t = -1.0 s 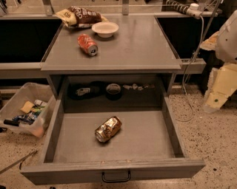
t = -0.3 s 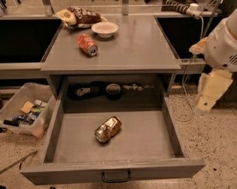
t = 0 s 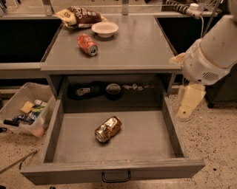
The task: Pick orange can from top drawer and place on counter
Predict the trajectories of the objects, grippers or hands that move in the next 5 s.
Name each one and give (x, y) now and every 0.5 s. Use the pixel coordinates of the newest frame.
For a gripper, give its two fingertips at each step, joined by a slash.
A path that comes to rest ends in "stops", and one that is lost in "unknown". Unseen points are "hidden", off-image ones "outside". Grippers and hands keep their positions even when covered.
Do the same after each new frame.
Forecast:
robot gripper: (170, 61)/(180, 120) (146, 76)/(155, 129) (139, 84)/(146, 134) (129, 87)/(137, 136) (115, 97)/(124, 143) (106, 106)/(115, 150) (105, 111)/(114, 154) (101, 109)/(111, 150) (99, 110)/(109, 148) (99, 117)/(106, 145) (98, 124)/(102, 142)

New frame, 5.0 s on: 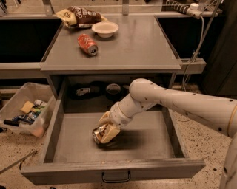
crumpled orange can: (106, 133) (110, 115) (114, 98) (116, 84) (118, 76) (118, 51) (116, 29) (117, 17) (124, 20) (128, 34) (126, 50)
robot gripper: (98, 124)/(102, 142) (103, 105)/(105, 124) (107, 87)/(109, 106) (110, 72)/(111, 91) (111, 64)/(111, 83) (110, 38)/(111, 58) (108, 16)/(108, 36) (110, 5)/(109, 22) (118, 10)/(116, 24) (123, 25)/(121, 38) (122, 41)/(120, 53)

